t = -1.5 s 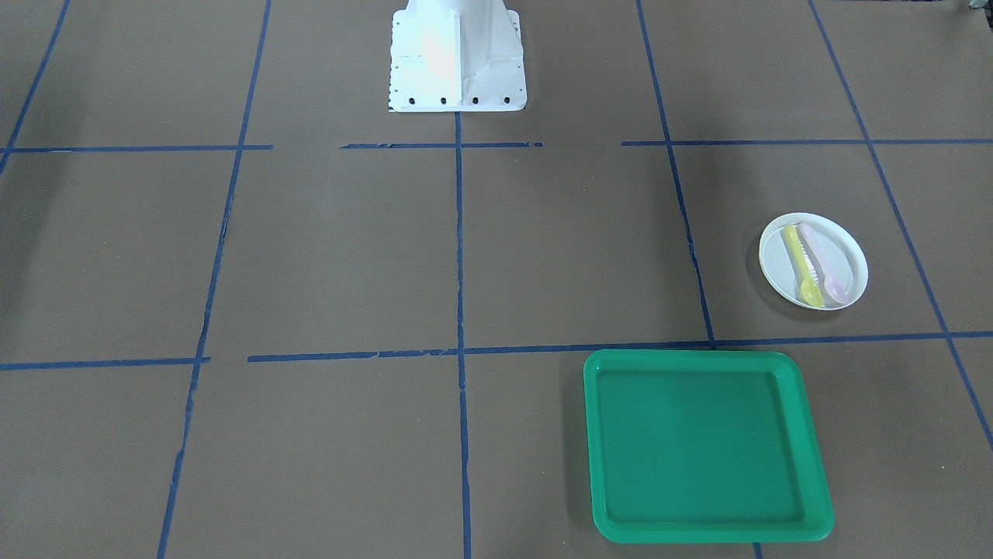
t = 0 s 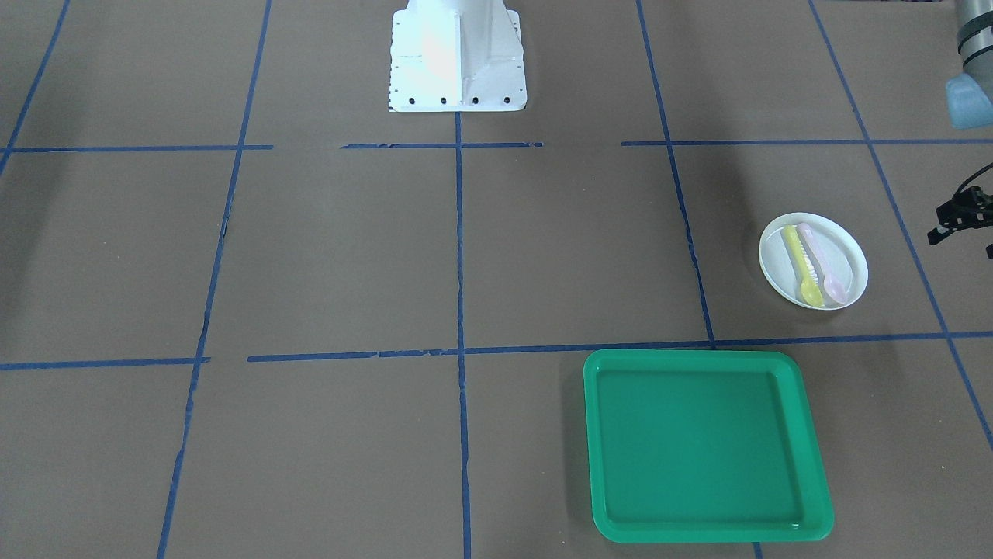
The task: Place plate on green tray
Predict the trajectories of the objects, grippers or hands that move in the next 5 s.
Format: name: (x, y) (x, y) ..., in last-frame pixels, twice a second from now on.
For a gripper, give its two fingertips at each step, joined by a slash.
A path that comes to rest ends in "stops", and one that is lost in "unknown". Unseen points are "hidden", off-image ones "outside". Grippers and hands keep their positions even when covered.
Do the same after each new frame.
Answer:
white round plate: (813, 261) (813, 261) (813, 261) (810, 261) (769, 257) (731, 256) (727, 338) (724, 419) (715, 445) (703, 449) (703, 449)
yellow plastic spoon: (802, 267) (802, 267) (802, 267) (799, 267) (758, 261) (718, 260) (716, 343) (714, 426) (702, 453) (686, 456) (686, 457)
pink plastic spoon: (822, 266) (822, 266) (822, 266) (819, 265) (780, 262) (743, 262) (742, 340) (740, 418) (728, 445) (711, 450) (711, 450)
black robot gripper: (929, 236)/(933, 244) (900, 243)/(903, 250) (870, 250)/(874, 256) (840, 256)/(844, 261) (807, 254)/(811, 260) (776, 254)/(779, 262) (773, 324)/(777, 332) (770, 394)/(775, 402) (771, 402)/(776, 410) (774, 384)/(779, 394) outside

